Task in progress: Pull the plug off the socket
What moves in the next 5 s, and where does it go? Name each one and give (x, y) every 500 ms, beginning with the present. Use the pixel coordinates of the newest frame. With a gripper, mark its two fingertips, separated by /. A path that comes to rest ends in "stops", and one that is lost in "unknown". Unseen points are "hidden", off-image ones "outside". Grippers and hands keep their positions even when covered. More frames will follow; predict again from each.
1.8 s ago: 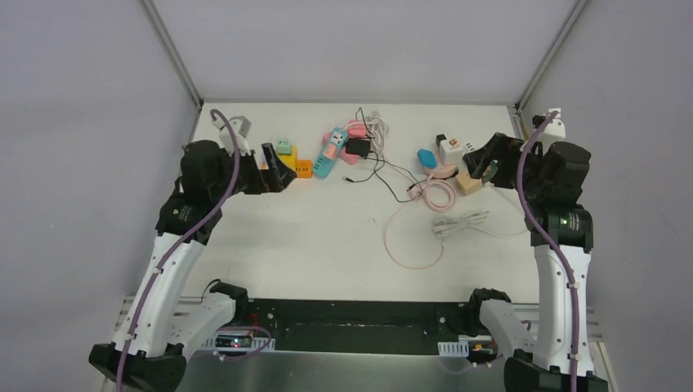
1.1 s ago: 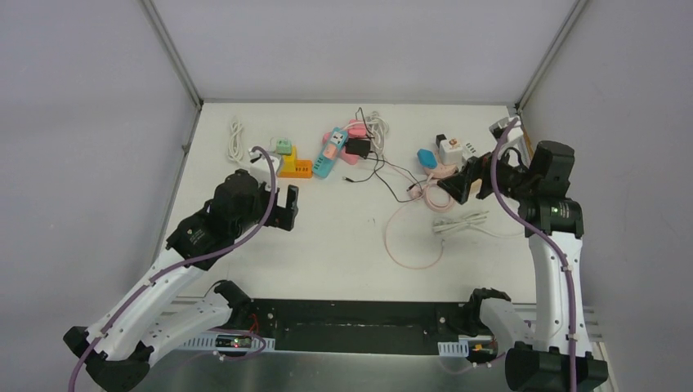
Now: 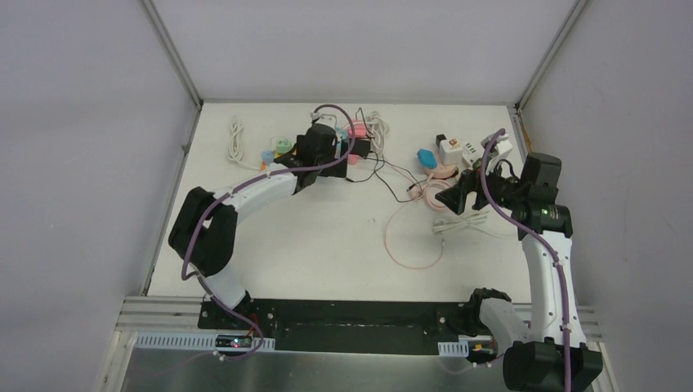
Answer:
teal power strip: (330, 153) (330, 153) (330, 153) (331, 153) (331, 139) (330, 139) (329, 135) (336, 126) (343, 117) (342, 140) (341, 165)
salmon pink charger plug: hidden hidden hidden hidden hidden hidden hidden hidden (350, 100) (347, 123) (343, 147)
pink triangular socket: (345, 144) (345, 144) (345, 144) (346, 144) (347, 144) (343, 149) (335, 155) stops
coiled white cord of teal strip: (376, 132) (376, 132) (376, 132) (376, 132) (373, 132) (367, 135) (363, 140) (368, 141) (373, 142) (374, 164) (374, 187)
robot's left gripper: (320, 157)/(345, 163) (314, 152)/(336, 158) (324, 153)/(341, 159) (329, 153)/(339, 157) (328, 135)/(338, 138) (326, 138)/(337, 142) (324, 131)/(336, 134) (337, 105)/(348, 108) (344, 107)/(355, 109) (354, 129)/(364, 133) (336, 155)/(347, 159)

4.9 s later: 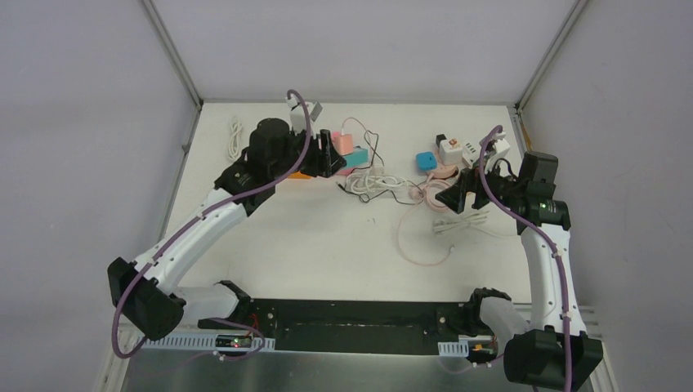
teal power strip: (341, 161) (338, 185) (327, 211) (339, 240) (364, 250) (377, 247) (374, 248) stops
salmon pink charger plug: (344, 144) (337, 167) (326, 195) (340, 227) (365, 242) (377, 243) (376, 245) hidden hidden hidden hidden
coiled white cord of teal strip: (375, 184) (367, 207) (367, 206) (367, 207) (379, 204) (387, 202) stops
robot's left gripper: (339, 153)/(349, 157) (331, 177)/(341, 181) (321, 206)/(331, 209) (332, 241)/(341, 243) (360, 256)/(368, 263) (372, 249)/(381, 259) (361, 248)/(376, 267) (354, 242)/(370, 267) (364, 242)/(379, 260) (377, 236)/(389, 246) (383, 242)/(386, 246)
robot's right gripper: (437, 195)/(458, 184) (436, 195)/(457, 184) (436, 195)/(456, 184) (435, 196)/(455, 184) (432, 198)/(451, 187) (430, 202)/(448, 190) (429, 206)/(447, 193) stops

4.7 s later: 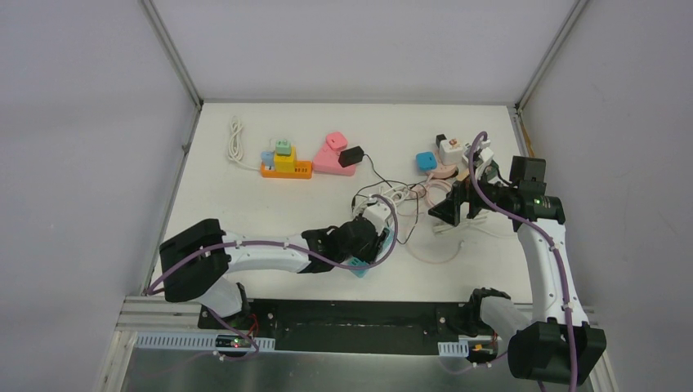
robot's right gripper: (429, 211)/(445, 195) (428, 209)/(445, 195) (412, 208)/(422, 201) (392, 230)/(392, 230) (393, 243)/(393, 243) (395, 245)/(395, 245) stops

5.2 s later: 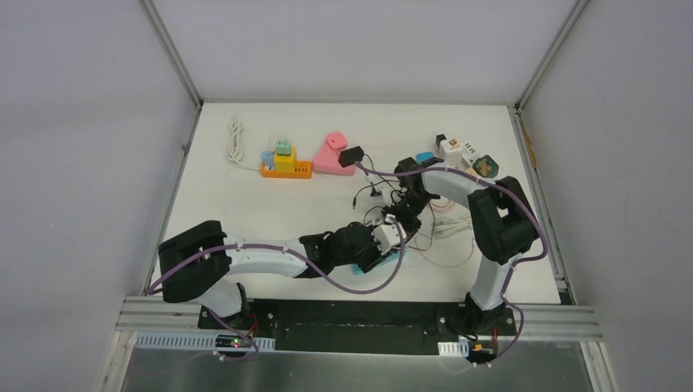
teal power strip: (379, 260) (378, 260) (377, 261) (376, 261) (371, 260) (367, 260) stops
robot's left gripper: (388, 251)/(390, 256) (386, 249)/(388, 253) (386, 250)/(388, 255) (389, 255)/(391, 260) (386, 246)/(388, 251) (388, 245)/(390, 250) (385, 237)/(387, 241) (384, 231)/(386, 235) (385, 227)/(387, 232) (384, 227)/(386, 232) (379, 224)/(381, 229)
robot's right gripper: (395, 251)/(395, 251) (395, 252)/(395, 252) (397, 255)/(397, 255) (398, 257)/(398, 257) (403, 255)/(403, 255) (397, 241)/(404, 236) (419, 215)/(429, 207) (418, 243)/(424, 218) (397, 238)/(401, 211) (397, 213)/(401, 202) (405, 205)/(405, 205)

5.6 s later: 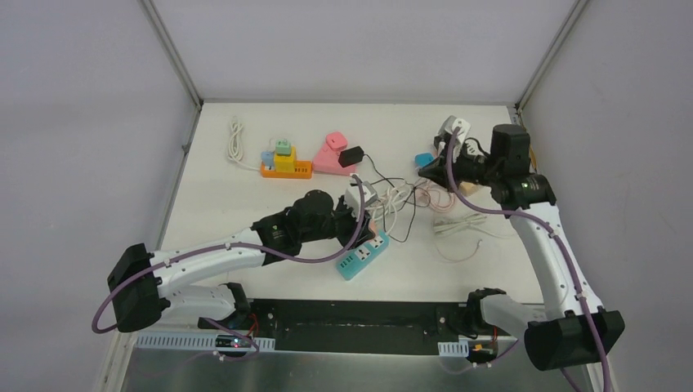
salmon pink charger plug: (370, 228) (371, 224) (364, 226) (355, 223) (354, 219) (352, 218) (346, 211) (344, 211) (340, 219) (333, 217) (326, 215)
coiled white cord of teal strip: (391, 201) (383, 197) (374, 196) stops
blue square adapter: (424, 161) (415, 169) (406, 177) (404, 177) (403, 177) (403, 177) (406, 174) hidden hidden hidden (403, 180)
coiled pink cord: (437, 195) (418, 205) (408, 214) stops
robot's left gripper: (377, 227)/(379, 232) (379, 221)/(382, 225) (371, 223)/(374, 227) (353, 214)/(356, 217) (368, 219)/(371, 224) (355, 211)/(358, 214) (352, 210)/(355, 213) (351, 207)/(354, 211) (347, 217)/(350, 220) (333, 211)/(336, 215) (330, 211)/(334, 214)
robot's right gripper: (419, 171)/(419, 171) (409, 142)/(409, 142) (395, 167)/(395, 167) (380, 200)/(380, 200) (378, 194)/(378, 194) (383, 189)/(383, 189) (388, 139)/(388, 139) (397, 146)/(397, 146) (373, 206)/(380, 195) (411, 217)/(428, 201) (423, 224)/(423, 224)

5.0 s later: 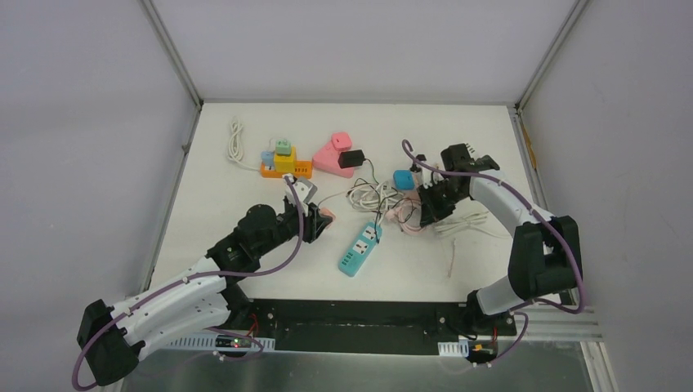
salmon pink charger plug: (326, 215) (325, 216) (324, 217) (322, 217) (321, 216) (319, 216) (319, 217) (321, 222) (311, 219) (305, 215) (301, 212)
blue square adapter: (403, 180) (410, 186) (417, 190) (417, 189) (417, 187) (418, 184) (420, 179) (426, 172) stops
coiled pink cord: (410, 217) (426, 219) (441, 222) (443, 223) (445, 222) (447, 219) (447, 214) (442, 209) stops
white cord bundle: (460, 223) (474, 226) (486, 229) stops
robot's left gripper: (330, 211)/(334, 214) (330, 212)/(333, 215) (328, 213)/(332, 216) (327, 213)/(330, 216) (327, 213)/(330, 216) (327, 213)/(330, 216) (319, 209)/(323, 213) (326, 218)/(330, 222) (302, 210)/(305, 215) (307, 208)/(310, 212) (300, 206)/(304, 210)
robot's right gripper: (423, 225)/(423, 225) (463, 229)/(463, 229) (441, 222)/(455, 206) (412, 231)/(418, 218) (416, 231)/(425, 214) (424, 228)/(427, 219) (417, 205)/(421, 198) (415, 192)/(422, 191) (418, 184)/(427, 185) (395, 194)/(412, 183) (359, 214)/(363, 192)

